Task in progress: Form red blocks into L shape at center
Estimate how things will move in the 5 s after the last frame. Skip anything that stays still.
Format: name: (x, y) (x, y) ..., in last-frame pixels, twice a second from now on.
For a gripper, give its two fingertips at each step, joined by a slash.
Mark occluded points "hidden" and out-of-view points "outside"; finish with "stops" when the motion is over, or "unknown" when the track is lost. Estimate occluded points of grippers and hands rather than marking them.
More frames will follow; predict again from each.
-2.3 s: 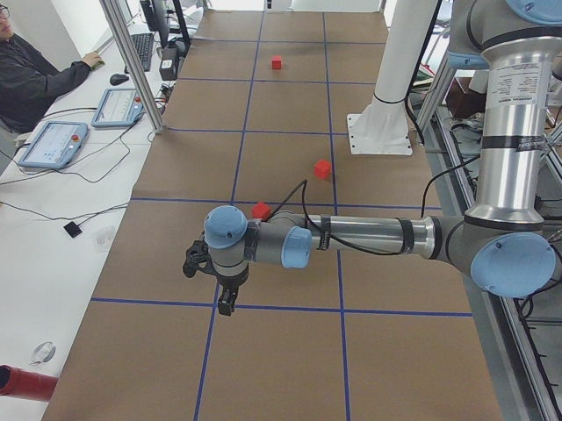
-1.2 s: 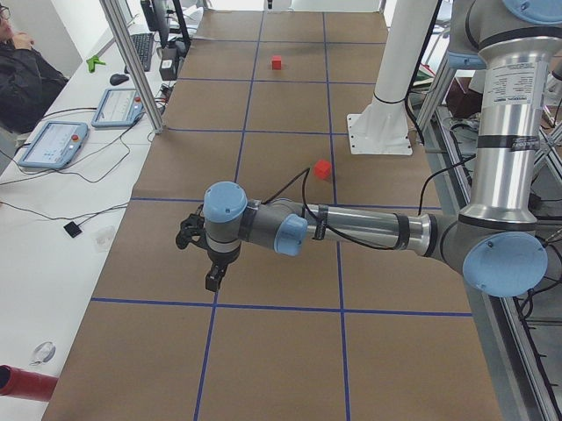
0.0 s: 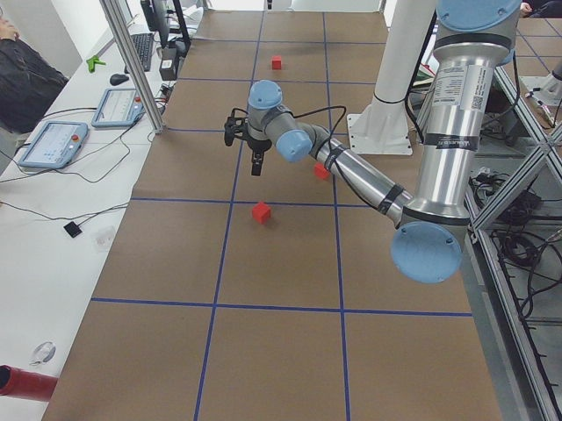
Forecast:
robot's left gripper: (261, 171)/(263, 149) (286, 175)/(278, 156) (305, 169)/(291, 155) (321, 168)/(307, 156) (326, 171)/(311, 160) (325, 169)/(311, 158) (324, 170)/(309, 160) (324, 170)/(309, 160) (323, 171)/(310, 162) (326, 169)/(311, 158) (328, 169)/(313, 159)

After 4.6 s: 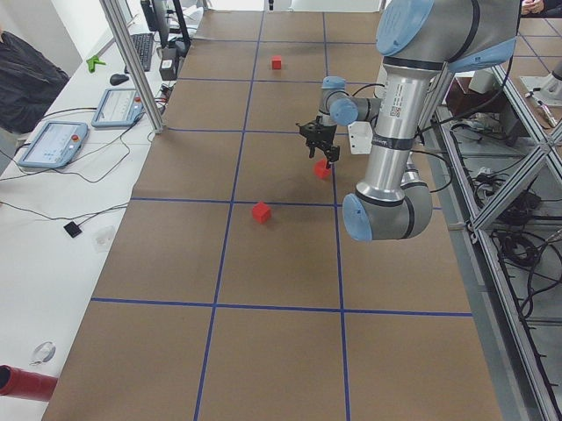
red cube: (322, 169) (322, 169) (322, 169) (322, 169) (321, 167) (318, 162) (310, 152) (290, 134) (274, 124) (263, 120) (261, 123)
robot's left gripper: (327, 169)/(312, 158) (328, 170)/(313, 160) (328, 171)/(314, 161) (329, 174)/(315, 164) (328, 174)/(315, 165) (323, 168)/(315, 162) (311, 155)/(304, 147) (288, 137)/(285, 128) (269, 128)/(268, 120) (259, 121)/(259, 114) (254, 124)/(255, 117)

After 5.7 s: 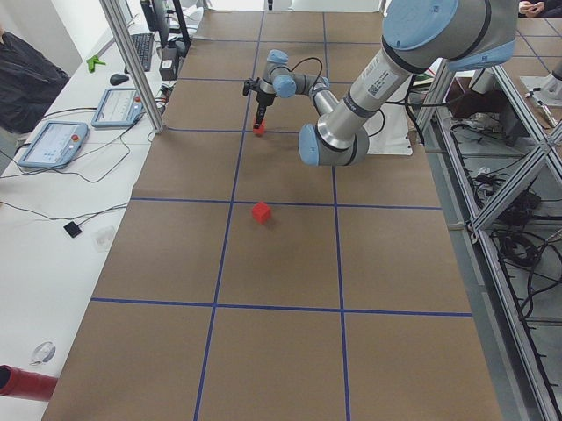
red cube: (277, 62) (277, 62) (277, 62) (277, 62) (277, 62) (277, 62) (277, 62) (275, 62) (274, 62) (272, 63) (275, 84)
robot's left gripper: (256, 129)/(257, 122) (257, 130)/(258, 123) (254, 129)/(256, 118) (236, 121)/(237, 108) (219, 144)/(219, 127) (216, 153)/(217, 135) (216, 152)/(217, 134) (216, 151)/(217, 133) (217, 148)/(218, 131) (218, 165)/(220, 146) (217, 199)/(222, 178)
robot's right gripper: (271, 9)/(271, 2) (271, 9)/(271, 2) (270, 8)/(271, 2) (267, 13)/(266, 6) (267, 36)/(266, 29) (271, 54)/(269, 46) (277, 63)/(275, 55) (278, 64)/(276, 57) (277, 64)/(276, 59) (265, 65)/(264, 61) (271, 88)/(270, 83)

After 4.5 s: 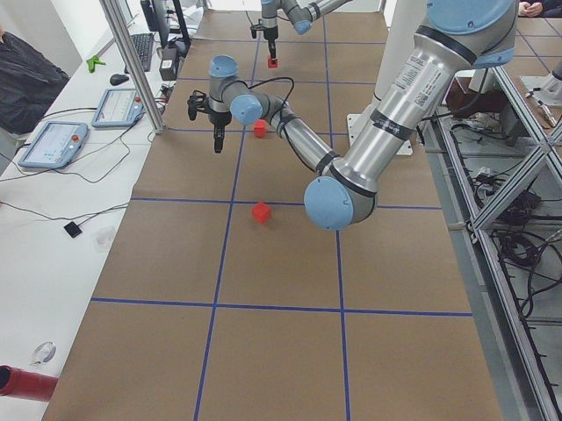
red cube: (272, 61) (275, 83) (278, 104) (280, 125) (277, 125) (274, 126) (271, 126) stops
robot's left gripper: (218, 162)/(220, 143) (217, 197)/(222, 176) (219, 209)/(223, 187) stops
robot's right gripper: (266, 65)/(265, 60) (270, 86)/(269, 81) (283, 116)/(282, 109) (280, 128)/(280, 121) (278, 128)/(278, 120) (272, 127)/(273, 120) (270, 129)/(270, 122) (269, 129)/(270, 122) (269, 129)/(269, 122) stops

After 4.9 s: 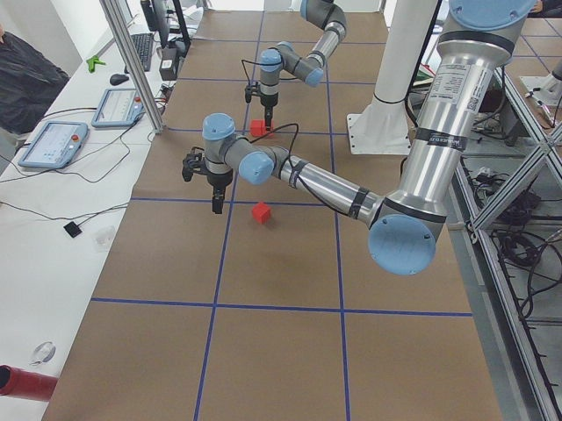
robot's left gripper: (219, 213)/(223, 191) (220, 216)/(224, 194) (235, 222)/(235, 199) (249, 213)/(249, 192) (257, 215)/(251, 195) (260, 213)/(247, 196) (264, 210)/(252, 194) (266, 215)/(253, 199) (266, 218)/(253, 202) (265, 221)/(253, 206) (263, 224)/(251, 209)
robot's right gripper: (267, 130)/(268, 119) (261, 124)/(263, 112) (250, 102)/(252, 91) (242, 84)/(243, 74) stops

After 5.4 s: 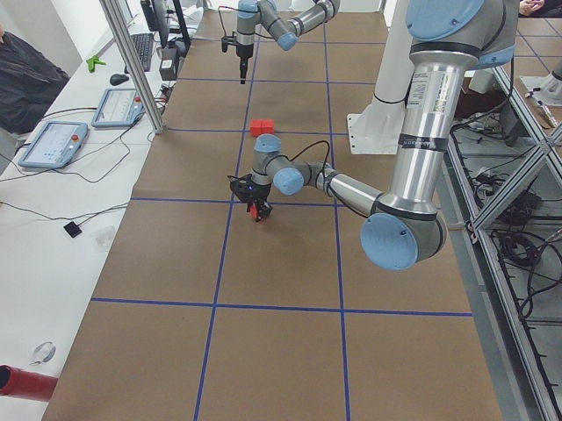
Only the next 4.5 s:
red cube: (258, 211) (251, 189) (245, 167) (240, 149) (242, 143) (243, 137) (247, 135) (251, 134) stops
robot's left gripper: (257, 221)/(250, 212) (253, 208)/(245, 200) (247, 179)/(238, 173) (242, 153)/(231, 149) (245, 146)/(234, 146) (250, 143)/(238, 144) (255, 141)/(244, 142) (260, 139)/(249, 140) stops
robot's right gripper: (242, 83)/(243, 73) (242, 83)/(243, 72) (242, 79)/(244, 69) (242, 73)/(242, 63) stops

